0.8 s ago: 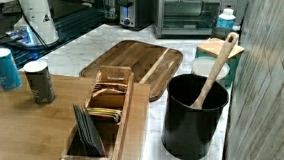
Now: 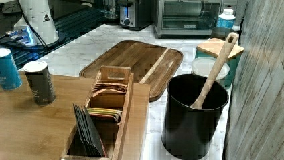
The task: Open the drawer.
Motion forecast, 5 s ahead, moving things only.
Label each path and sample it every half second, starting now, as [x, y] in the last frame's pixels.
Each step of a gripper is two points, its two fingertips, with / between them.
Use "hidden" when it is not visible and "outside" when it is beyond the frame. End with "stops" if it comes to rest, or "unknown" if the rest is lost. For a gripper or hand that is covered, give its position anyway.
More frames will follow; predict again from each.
black robot gripper: outside outside [114, 40]/[125, 29] [104, 50]/[114, 39] [92, 60]/[102, 48] [83, 68]/[94, 55] [85, 70]/[97, 57] [87, 71]/[101, 58] [90, 76]/[103, 63] [93, 81]/[105, 68] [93, 83]/[104, 70]

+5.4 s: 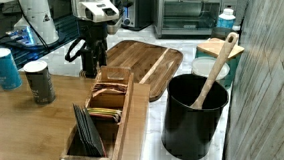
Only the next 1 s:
black robot gripper: [92, 83]/[104, 70] [90, 81]/[102, 69] [97, 71]/[108, 60]

